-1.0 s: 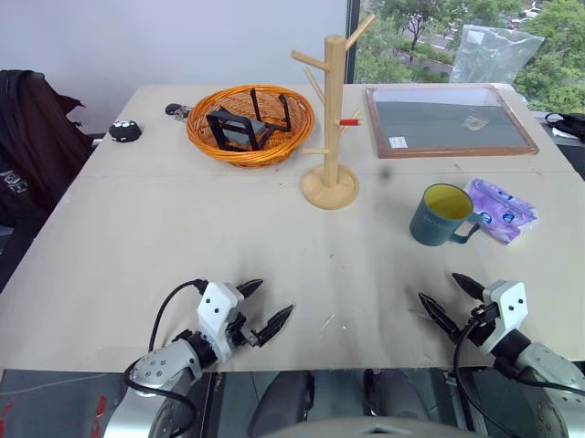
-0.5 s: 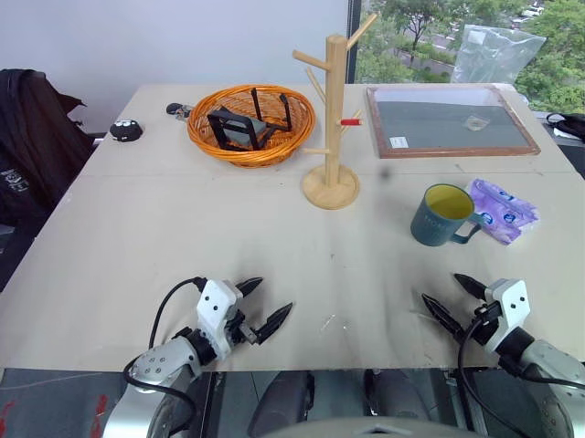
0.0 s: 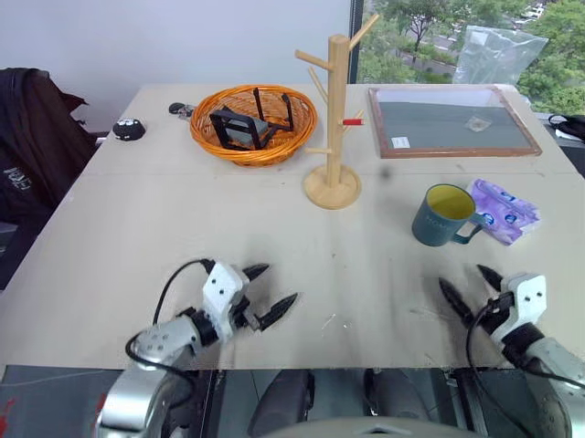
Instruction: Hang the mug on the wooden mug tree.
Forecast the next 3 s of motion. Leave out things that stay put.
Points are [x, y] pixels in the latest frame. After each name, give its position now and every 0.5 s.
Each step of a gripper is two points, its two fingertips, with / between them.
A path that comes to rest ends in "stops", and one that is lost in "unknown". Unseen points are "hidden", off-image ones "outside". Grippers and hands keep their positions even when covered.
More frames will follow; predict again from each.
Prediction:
teal mug with yellow interior: [442, 214] [442, 214] [442, 214] [441, 219] [406, 194] [363, 161] [348, 144]
left gripper: [270, 265]/[298, 293] [331, 228]/[348, 275] [334, 232]/[350, 278] [335, 229]/[355, 273] [302, 195]/[335, 228] [258, 165]/[302, 189] [256, 165]/[299, 187]
right gripper: [439, 277]/[476, 265] [468, 236]/[516, 237] [452, 230]/[495, 232] [459, 229]/[473, 227] [425, 189]/[429, 185] [379, 140]/[379, 133] [365, 123]/[364, 117]

